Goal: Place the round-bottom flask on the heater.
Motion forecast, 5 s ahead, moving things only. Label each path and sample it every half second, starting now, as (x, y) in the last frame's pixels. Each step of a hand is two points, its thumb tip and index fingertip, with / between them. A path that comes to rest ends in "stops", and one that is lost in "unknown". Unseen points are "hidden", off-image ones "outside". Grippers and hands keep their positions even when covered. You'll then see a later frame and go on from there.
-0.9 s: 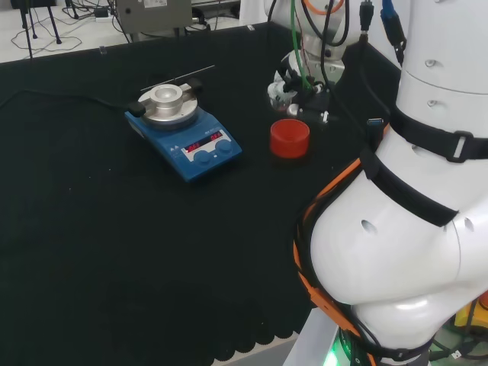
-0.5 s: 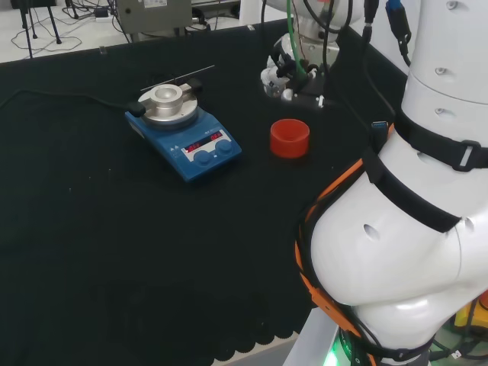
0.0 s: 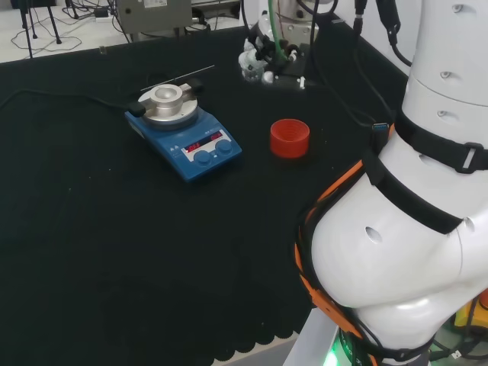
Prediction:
clear glass round-bottom flask: (252, 66) (222, 55) (196, 53) (180, 62) (171, 73) (169, 81) (166, 84) stops
five-fingered robot hand: (255, 63)/(243, 58) (226, 51)/(213, 47) (200, 47)/(187, 45) (183, 56)/(170, 54) (173, 65)/(160, 64) (172, 71)/(159, 70) (169, 73)/(156, 72) (168, 75)/(156, 76) (167, 75)/(155, 77) stops

